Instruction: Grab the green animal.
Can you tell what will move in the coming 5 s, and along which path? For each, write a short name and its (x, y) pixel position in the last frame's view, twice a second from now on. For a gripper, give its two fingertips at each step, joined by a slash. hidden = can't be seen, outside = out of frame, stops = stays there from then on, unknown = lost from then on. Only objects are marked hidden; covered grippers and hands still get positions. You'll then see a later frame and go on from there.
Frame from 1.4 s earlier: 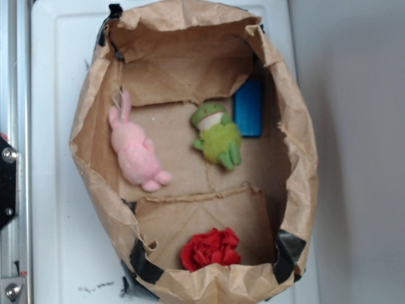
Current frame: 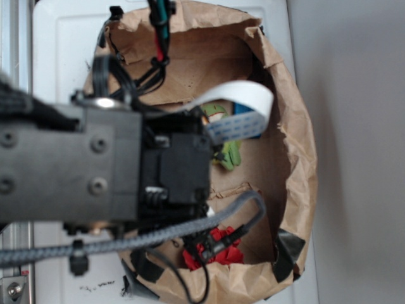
black robot gripper: (184, 136)/(184, 199) (191, 137)/(187, 197) (198, 139)/(191, 194) (199, 118)/(194, 174) (231, 92)/(228, 144) (247, 88)/(246, 139) (216, 100)/(215, 151) (185, 112)/(185, 163) (202, 112)/(202, 163) (223, 108)/(223, 159) (239, 105)/(238, 155)

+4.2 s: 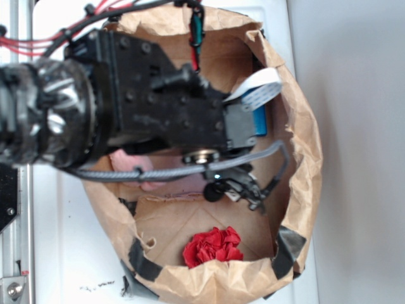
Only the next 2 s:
black robot gripper: (214, 111)/(214, 161) (230, 107)/(229, 158) (237, 108)/(234, 155) (230, 117)/(225, 155) (197, 123)/(195, 155)

